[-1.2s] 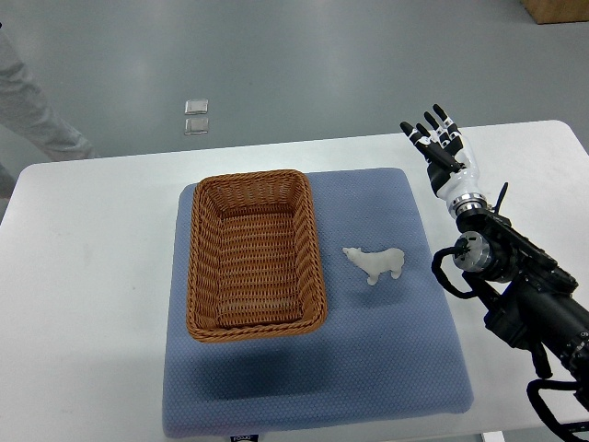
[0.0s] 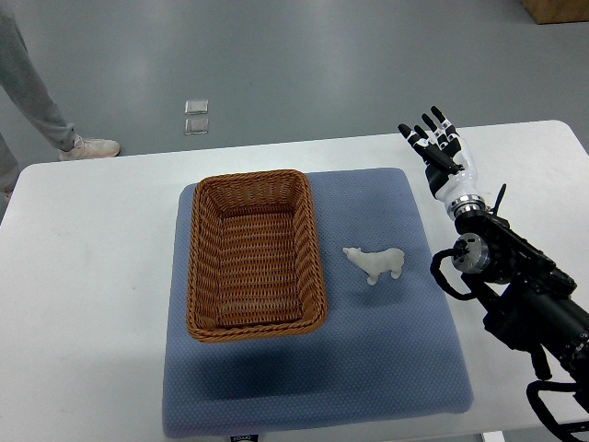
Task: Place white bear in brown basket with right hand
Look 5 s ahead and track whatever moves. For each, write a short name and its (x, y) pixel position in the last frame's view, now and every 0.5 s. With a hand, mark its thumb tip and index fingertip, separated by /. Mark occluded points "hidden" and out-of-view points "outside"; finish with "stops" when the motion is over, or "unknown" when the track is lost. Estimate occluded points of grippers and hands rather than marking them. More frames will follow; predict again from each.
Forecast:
white toy bear: (375, 263) (375, 263) (375, 263) (375, 263) (375, 263) (375, 263) (375, 263) (375, 263) (375, 263) (374, 263) (373, 238)
right robot hand: (400, 127)/(433, 109) (403, 122)/(436, 103) (396, 123)/(425, 95) (377, 133)/(396, 81) (366, 170)/(356, 102) (386, 223)/(346, 164) (404, 264)/(348, 215) (400, 281)/(346, 234) (393, 283)/(348, 243) (385, 278)/(355, 249) (382, 250)/(359, 226)

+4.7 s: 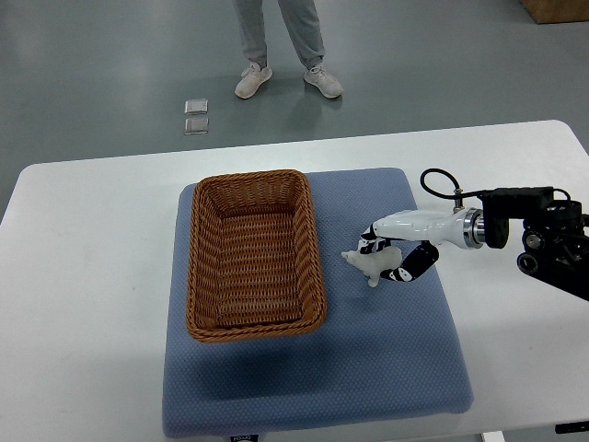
white toy bear: (374, 263) (372, 221) (319, 192) (251, 216) (237, 243) (241, 249) stops
right robot hand: (383, 274)/(360, 250) (382, 233)/(359, 209) (330, 204)/(306, 180) (265, 227)/(237, 205) (251, 254)/(223, 233) (258, 260)/(227, 240) (259, 254)/(219, 222) (272, 220)/(237, 175) (311, 171)/(309, 132) (351, 121)/(382, 89) (373, 128)/(405, 110)

